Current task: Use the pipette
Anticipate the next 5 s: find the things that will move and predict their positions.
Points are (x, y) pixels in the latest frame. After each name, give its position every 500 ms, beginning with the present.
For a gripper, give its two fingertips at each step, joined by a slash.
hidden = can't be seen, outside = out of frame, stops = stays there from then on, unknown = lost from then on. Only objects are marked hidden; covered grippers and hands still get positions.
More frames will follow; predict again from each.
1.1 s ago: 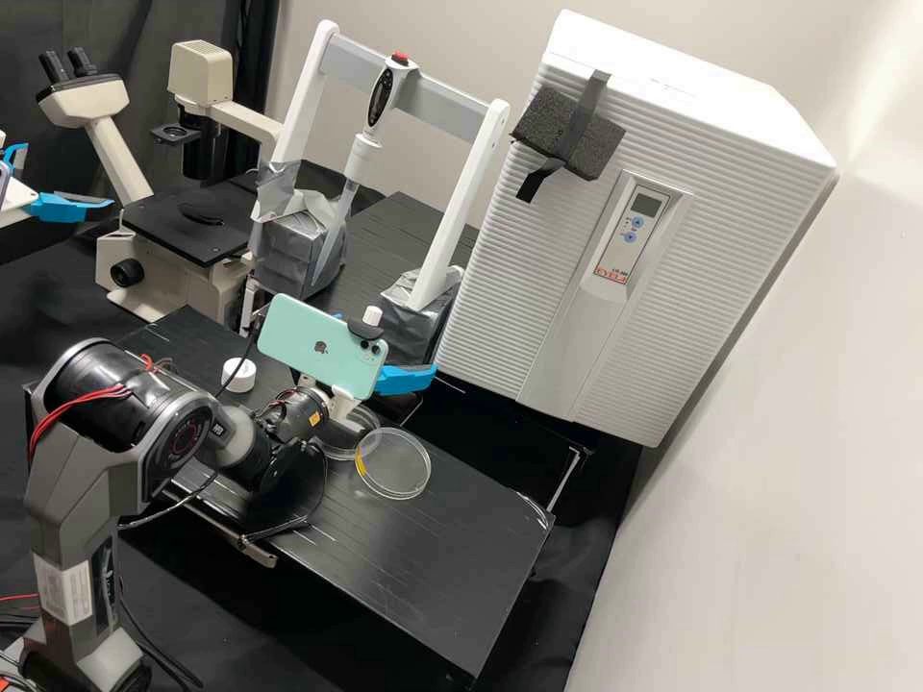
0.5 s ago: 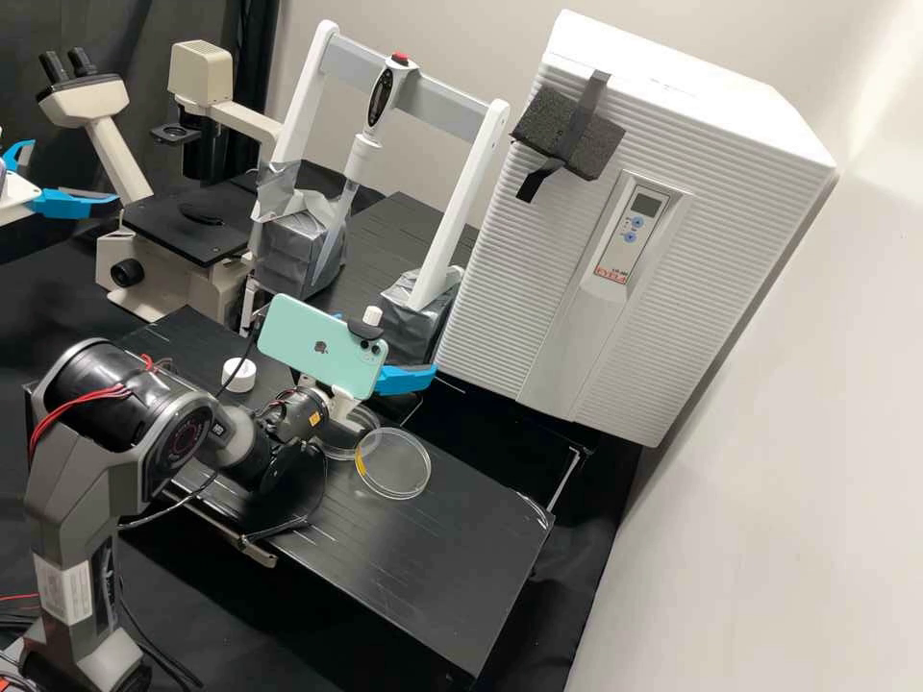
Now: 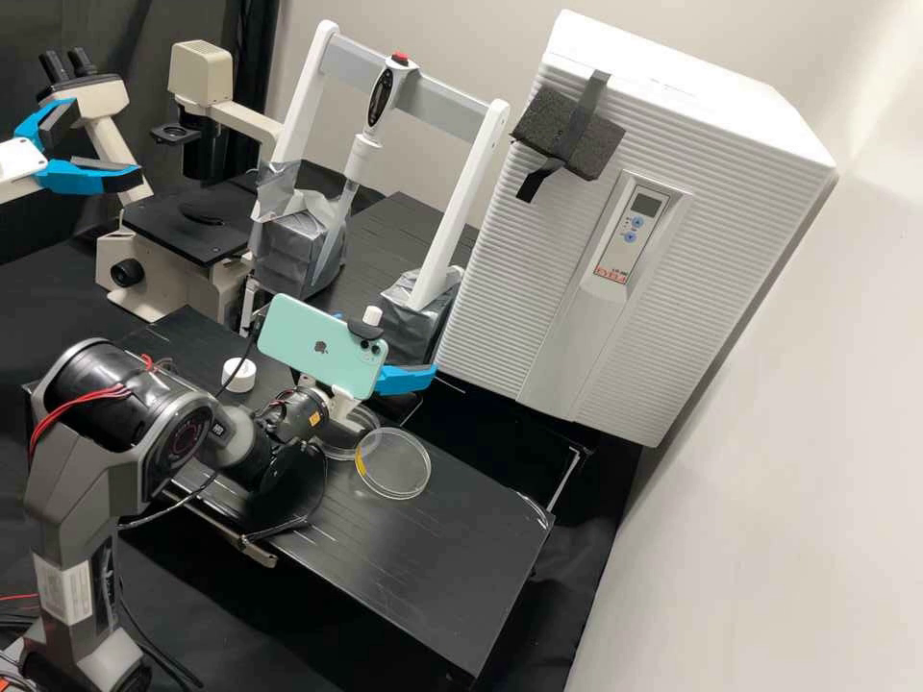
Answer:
robot's left gripper: (119, 174)/(62, 112) (130, 171)/(81, 106) (157, 181)/(100, 124) (166, 184)/(108, 128) stops
robot's right gripper: (432, 372)/(343, 320) (427, 336)/(330, 280) (397, 224)/(286, 177) (412, 183)/(308, 137) (387, 160)/(355, 146) (391, 160)/(358, 147) (394, 161)/(362, 148) (398, 164)/(366, 151) (398, 166)/(366, 152) (387, 163)/(356, 149) (390, 164)/(359, 149)

